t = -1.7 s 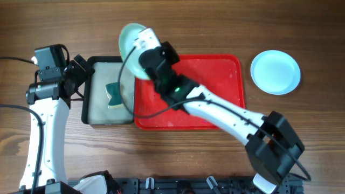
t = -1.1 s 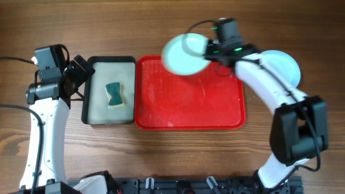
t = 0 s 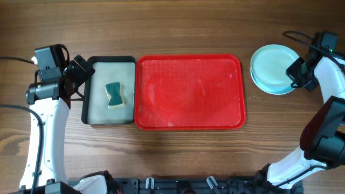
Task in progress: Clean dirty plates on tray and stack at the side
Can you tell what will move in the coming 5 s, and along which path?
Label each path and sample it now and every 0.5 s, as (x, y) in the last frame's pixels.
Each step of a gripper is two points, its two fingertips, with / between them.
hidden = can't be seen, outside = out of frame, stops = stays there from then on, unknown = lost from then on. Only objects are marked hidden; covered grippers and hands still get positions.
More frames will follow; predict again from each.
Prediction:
robot's right gripper: (297, 81)/(297, 81) (284, 74)/(299, 86) (235, 70)/(257, 70) (221, 70)/(245, 66) (220, 64)/(244, 60) (223, 54)/(248, 50) (245, 34)/(280, 27) (272, 55)/(316, 48) (261, 70)/(304, 58) (242, 101)/(278, 88) (247, 98)/(281, 90)

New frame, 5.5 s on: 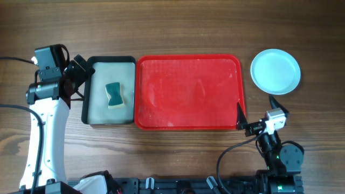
robot's left gripper: (64, 85)/(85, 66) (64, 85)/(85, 66) (64, 85)/(85, 66) (64, 85)/(85, 66) (71, 76)/(95, 59) (54, 92)/(82, 76) (60, 137)/(87, 125) (74, 120)/(98, 110) (75, 95)/(100, 94) (84, 98)/(107, 95) (89, 105)/(114, 100)
robot's right gripper: (239, 103)/(269, 95) (249, 100)/(279, 97) stops

